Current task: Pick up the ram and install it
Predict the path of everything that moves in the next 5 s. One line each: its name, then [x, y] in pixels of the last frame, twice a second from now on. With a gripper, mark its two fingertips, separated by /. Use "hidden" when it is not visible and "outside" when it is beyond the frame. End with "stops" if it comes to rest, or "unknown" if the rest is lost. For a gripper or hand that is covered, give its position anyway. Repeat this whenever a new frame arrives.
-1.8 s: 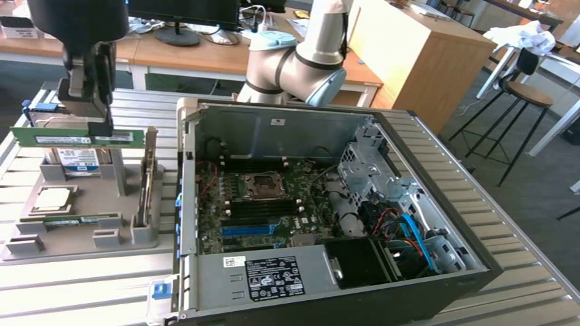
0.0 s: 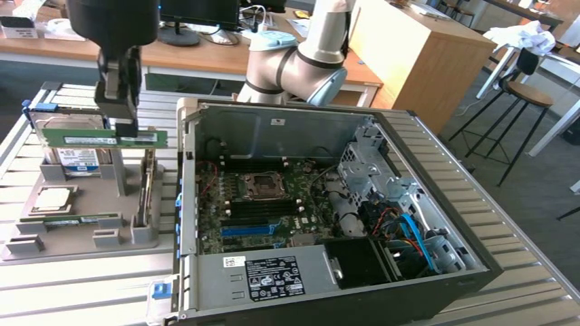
green RAM stick: [105, 139] [114, 139] [122, 139] [130, 139] [137, 139] [145, 139] [155, 139] [169, 140] [176, 140] [183, 140] [189, 141]
gripper: [128, 134]/[128, 134] [136, 134]/[135, 135] [143, 134]/[143, 135] [150, 134]/[150, 135] [158, 135]/[157, 135] [166, 135]/[166, 136] [174, 135]/[174, 136] [188, 136]/[188, 136] [195, 136]/[195, 136] [201, 136]/[201, 137] [207, 136]/[207, 137]

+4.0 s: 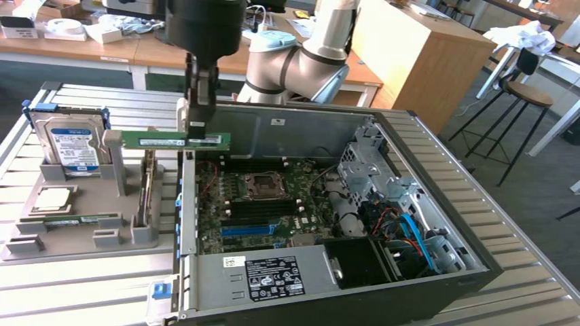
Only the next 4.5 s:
green RAM stick: [176, 140] [183, 140] [189, 141] [194, 141] [200, 141] [205, 141] [211, 141] [219, 141] [226, 142] [233, 142]
gripper: [195, 136]/[195, 136] [201, 136]/[201, 137] [207, 136]/[207, 137] [212, 136]/[212, 137] [217, 136]/[217, 137] [221, 137]/[221, 137] [228, 137]/[228, 137] [236, 137]/[236, 138] [242, 137]/[243, 138] [249, 138]/[249, 138]

